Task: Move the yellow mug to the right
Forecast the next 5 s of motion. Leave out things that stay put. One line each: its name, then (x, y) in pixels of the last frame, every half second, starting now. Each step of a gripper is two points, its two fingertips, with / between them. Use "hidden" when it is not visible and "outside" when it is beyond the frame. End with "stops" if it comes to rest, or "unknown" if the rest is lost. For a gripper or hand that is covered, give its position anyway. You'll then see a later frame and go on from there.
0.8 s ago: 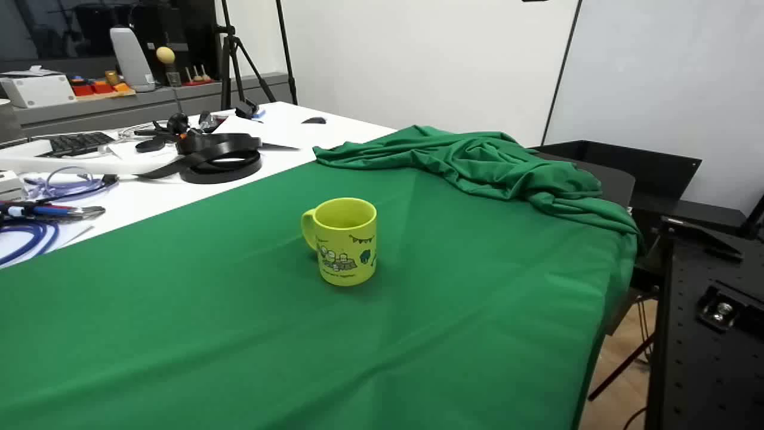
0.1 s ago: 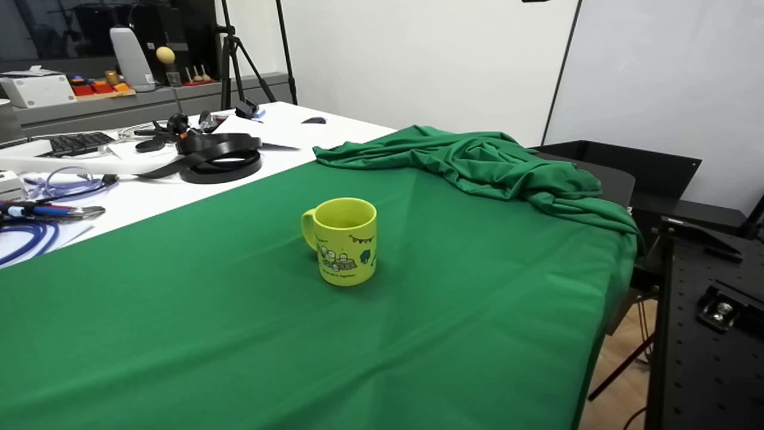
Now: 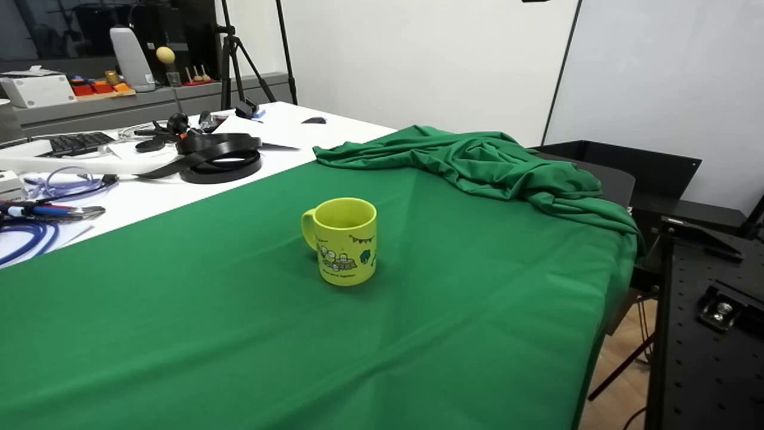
yellow mug: (344, 241) (344, 241) (344, 241) (344, 241) (344, 241) (344, 241) (341, 243) (337, 245) (339, 227) (360, 203) (409, 176)
gripper: outside (543, 13)/(504, 28) (437, 75)/(408, 99) (411, 98)/(381, 122) (413, 130)/(382, 157) (396, 169)/(360, 196) (375, 198)/(342, 223) (357, 216)/(342, 224) (354, 217)/(350, 219) (377, 173)/(373, 175) (438, 157)/(433, 158)

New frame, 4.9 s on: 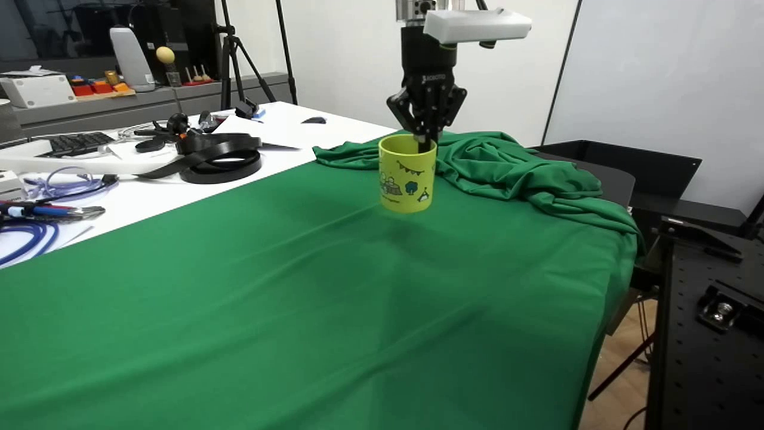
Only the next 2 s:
yellow mug: (407, 173) (425, 193) (443, 214) stops
gripper: (430, 154)/(425, 155) (462, 176)/(457, 178) (465, 192)/(461, 193) (467, 194)/(450, 201) (467, 180)/(431, 193)

